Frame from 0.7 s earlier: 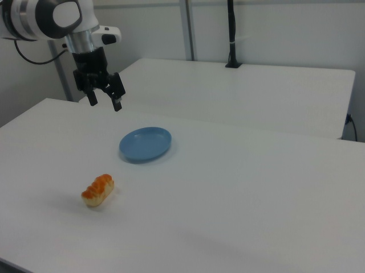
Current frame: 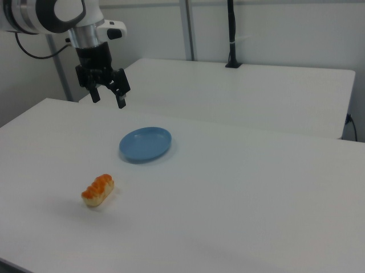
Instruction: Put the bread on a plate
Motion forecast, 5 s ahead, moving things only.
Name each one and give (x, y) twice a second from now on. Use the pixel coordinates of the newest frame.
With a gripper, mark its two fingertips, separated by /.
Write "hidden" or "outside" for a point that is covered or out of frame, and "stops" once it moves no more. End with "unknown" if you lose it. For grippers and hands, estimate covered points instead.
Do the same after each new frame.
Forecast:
orange-topped bread roll: (98, 191) (98, 191) (98, 191) (98, 191) (98, 191) (98, 191) (98, 191) (100, 191) (107, 178) (121, 150) (132, 141)
gripper: (123, 106)/(99, 102) (123, 106)/(99, 102) (122, 106)/(98, 102) (120, 108)/(95, 104) (120, 132)/(96, 128) (116, 155)/(93, 151) (109, 179)/(85, 177) (109, 193)/(90, 191) (104, 189)/(99, 189) (121, 151)/(114, 151) (144, 136)/(136, 135)

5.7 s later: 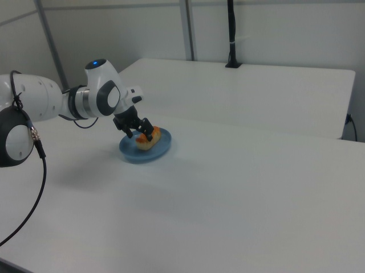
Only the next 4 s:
gripper: (151, 140)/(133, 138) (147, 124)/(129, 121) (136, 114)/(117, 112) (136, 110)/(115, 108) stops

